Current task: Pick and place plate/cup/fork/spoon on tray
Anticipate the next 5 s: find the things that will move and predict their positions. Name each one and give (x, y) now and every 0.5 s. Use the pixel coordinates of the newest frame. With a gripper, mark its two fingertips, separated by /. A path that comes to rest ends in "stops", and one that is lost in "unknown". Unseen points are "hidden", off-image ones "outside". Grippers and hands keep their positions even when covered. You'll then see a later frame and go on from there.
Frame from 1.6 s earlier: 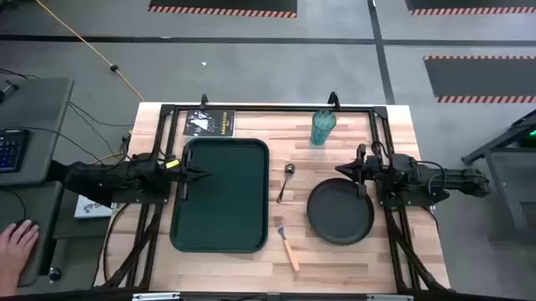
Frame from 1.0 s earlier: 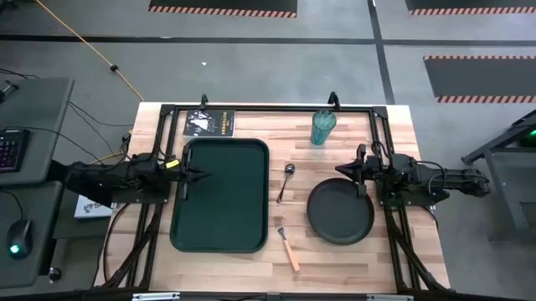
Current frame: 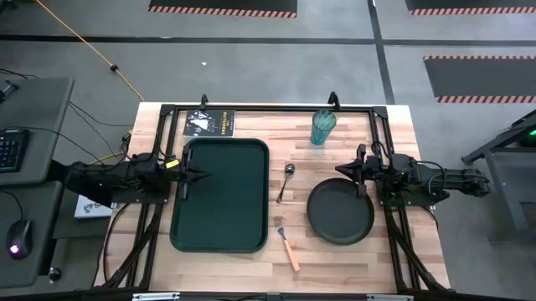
left gripper: (210, 173)/(210, 175) (208, 170)/(208, 172) (207, 167)/(207, 169) (210, 161)/(210, 165) (245, 155)/(245, 165) (276, 166)/(276, 179) (286, 176)/(280, 188) (286, 180)/(281, 188) (279, 173)/(277, 177) (259, 169)/(258, 173) (235, 166)/(234, 170)

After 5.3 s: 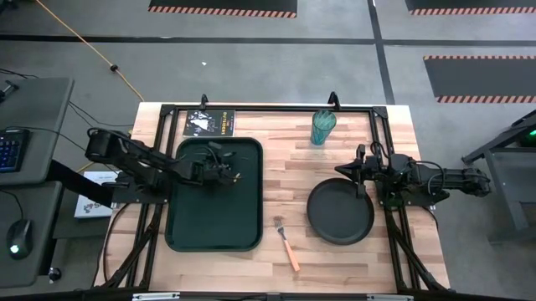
left gripper: (220, 165)/(220, 168) (219, 164)/(219, 167) (218, 161)/(218, 165) (216, 157)/(216, 161) (217, 155)/(217, 164) (222, 157)/(221, 167) (243, 180)/(238, 191) (269, 223)/(261, 234) (276, 226)/(268, 236) (284, 229)/(275, 238) (286, 232)/(278, 239)

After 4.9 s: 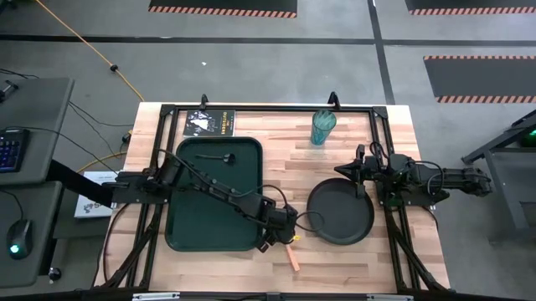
fork with wooden handle: (286, 244) (286, 244) (292, 236) (255, 213) (225, 196) hidden (221, 183) stops
left gripper: (286, 232)/(277, 239) (284, 234)/(281, 237) (288, 228)/(285, 232) (252, 206)/(248, 209) (222, 188)/(219, 190) (221, 187)/(217, 188) (221, 190)/(218, 189) (223, 190)/(216, 189) (228, 192)/(218, 190) (233, 190)/(222, 190) (231, 182)/(219, 186)

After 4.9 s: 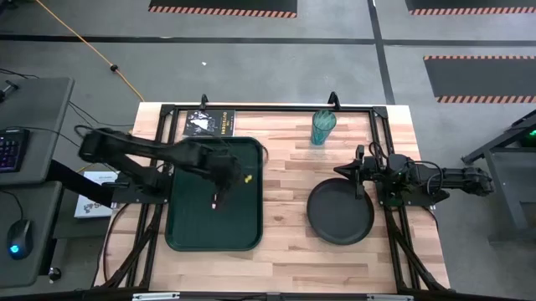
fork with wooden handle: (221, 183) (221, 183) (221, 183) (220, 184) (216, 185) (218, 189) (230, 190) (235, 195) (239, 193) (243, 185) (245, 181)
left gripper: (231, 182)/(219, 186) (228, 183)/(217, 186) (225, 184)/(215, 186) (222, 186)/(215, 186) (217, 187)/(213, 186) (217, 188)/(214, 192) (229, 189)/(226, 194) (235, 194)/(232, 198) (240, 192)/(236, 196) (246, 182)/(243, 186) (249, 179)/(245, 182)
right gripper: (333, 168)/(333, 170) (333, 168)/(333, 170) (333, 168)/(333, 170) (333, 168)/(333, 170) (333, 168)/(333, 170) (333, 168)/(333, 170) (334, 167)/(334, 169) (335, 165)/(335, 167) (333, 167)/(333, 170) (287, 165)/(286, 169) (266, 163)/(263, 172)

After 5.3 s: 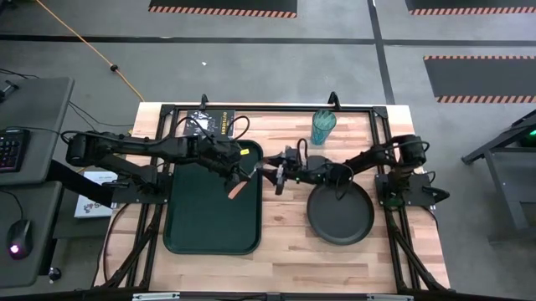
dark green tray: (214, 196) (214, 196) (214, 196) (214, 196) (219, 197) (223, 197) stops
metal spoon: hidden hidden hidden (217, 160) (222, 160) (225, 160) stops
fork with wooden handle: (245, 181) (245, 179) (250, 182) (226, 180) (219, 173) (222, 169) (222, 169) (221, 171) stops
left gripper: (250, 178)/(246, 181) (250, 176)/(246, 181) (249, 168)/(234, 175) (235, 147)/(225, 157) (223, 138)/(216, 148) stops
right gripper: (260, 159)/(256, 170) (258, 163)/(257, 166) (259, 164)/(258, 166) (240, 164)/(239, 166) (236, 162)/(234, 165) (238, 161)/(235, 163) (237, 160)/(234, 163) (237, 163)/(234, 165) (236, 168)/(234, 171) (238, 171)/(235, 175) (240, 171)/(237, 174)

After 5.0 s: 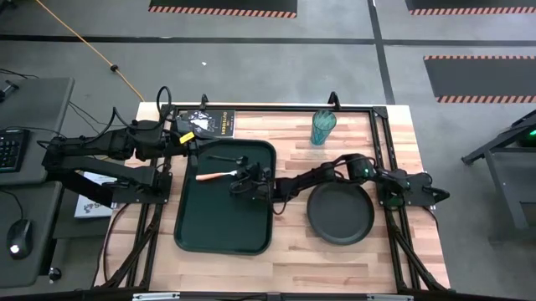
dark green tray: (225, 196) (231, 194) (232, 194) stops
left gripper: (219, 138)/(213, 146) (220, 138)/(214, 146) (221, 139)/(214, 147) (221, 139)/(214, 147) (219, 149)/(213, 159) (216, 160)/(212, 170) (214, 171)/(211, 181) (215, 170)/(214, 178) (216, 168)/(215, 174) (216, 164)/(215, 172) (217, 162)/(216, 172)
right gripper: (240, 171)/(237, 174) (245, 168)/(242, 172) (250, 164)/(244, 175) (254, 159)/(247, 175) (269, 161)/(266, 178) (283, 164)/(284, 180) (298, 166)/(303, 183) stops

